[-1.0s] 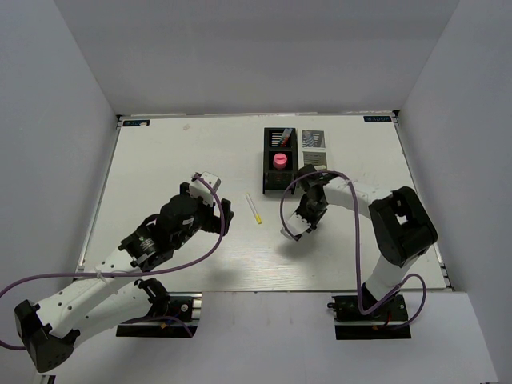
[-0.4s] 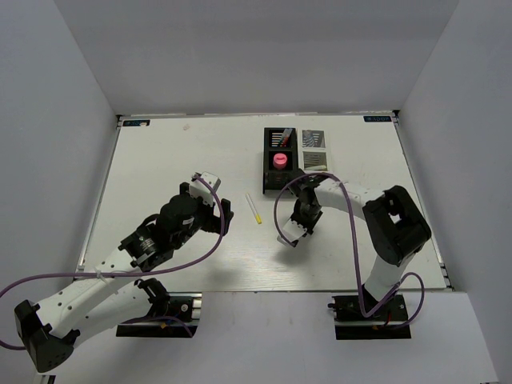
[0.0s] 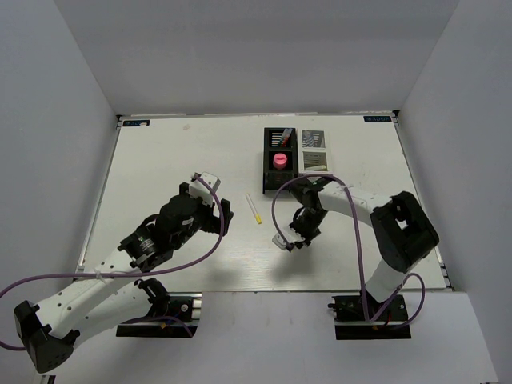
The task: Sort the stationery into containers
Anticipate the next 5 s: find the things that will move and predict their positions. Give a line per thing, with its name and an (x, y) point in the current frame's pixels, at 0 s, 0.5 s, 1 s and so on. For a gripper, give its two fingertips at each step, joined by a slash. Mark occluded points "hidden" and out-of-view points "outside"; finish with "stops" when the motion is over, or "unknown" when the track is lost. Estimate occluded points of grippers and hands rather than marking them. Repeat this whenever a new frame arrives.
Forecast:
white marker with yellow ends: (254, 208) (254, 208) (254, 208) (254, 208) (254, 208) (254, 208) (254, 208) (253, 209) (247, 219) (287, 195) (322, 154)
white marker with yellow ends: hidden (296, 216) (311, 157) (308, 155) (316, 162) (316, 162) (316, 162) (316, 162) (316, 162) (316, 162) hidden
robot's left gripper: (206, 201)/(232, 213) (206, 201)/(232, 213) (207, 201)/(232, 213) (208, 202)/(233, 214) (223, 215)/(247, 222) (250, 198)/(264, 197) (245, 200)/(258, 196) (246, 203)/(254, 200) (246, 209)/(246, 209) (294, 187)/(294, 187) (323, 149)/(324, 150)
robot's right gripper: (298, 247)/(296, 245) (282, 218)/(281, 215) (302, 154)/(303, 151) (301, 148)/(302, 145) (308, 150)/(314, 138) (324, 169)/(324, 169) (328, 201)/(332, 194) (328, 204)/(333, 198) (332, 202)/(336, 196) (336, 200)/(342, 194) (342, 197)/(348, 191)

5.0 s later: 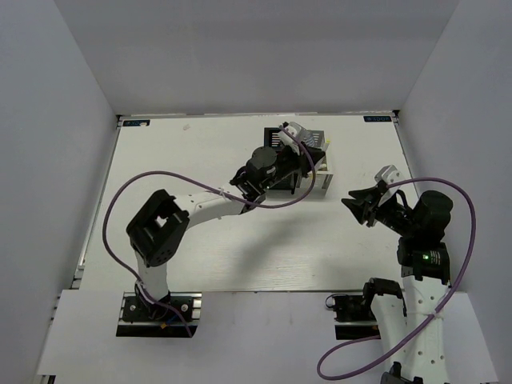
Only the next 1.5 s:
white marker with yellow ends: (322, 154) (322, 151) hidden (312, 164)
robot's left gripper: (323, 152)/(323, 152) (320, 145)/(320, 145) (308, 141)/(330, 152) (267, 132)/(293, 146)
robot's right gripper: (342, 198)/(348, 192) (344, 197)/(350, 192) (342, 201)/(354, 189) (341, 201)/(362, 185)

